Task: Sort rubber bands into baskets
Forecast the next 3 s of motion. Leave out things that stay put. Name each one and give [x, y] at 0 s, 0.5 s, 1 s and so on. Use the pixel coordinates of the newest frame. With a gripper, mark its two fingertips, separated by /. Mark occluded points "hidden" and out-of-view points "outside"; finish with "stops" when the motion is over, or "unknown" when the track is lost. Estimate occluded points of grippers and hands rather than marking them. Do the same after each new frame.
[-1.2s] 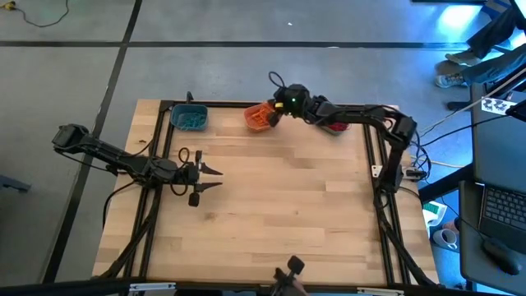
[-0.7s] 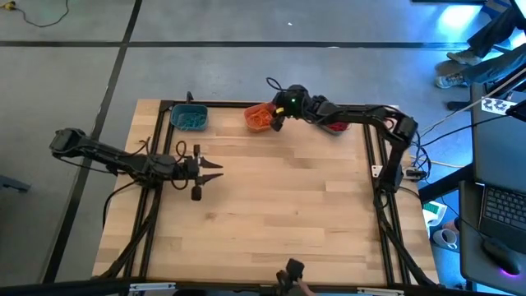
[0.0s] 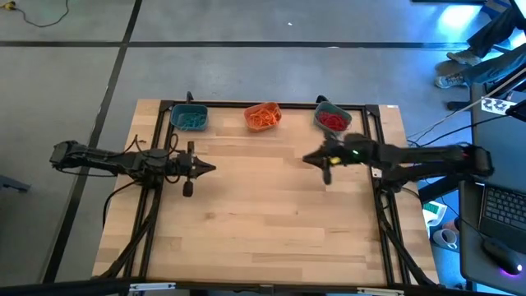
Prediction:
robot's right gripper: [301, 158]/[301, 156] [324, 166]/[324, 166] [327, 170]/[327, 169] stops

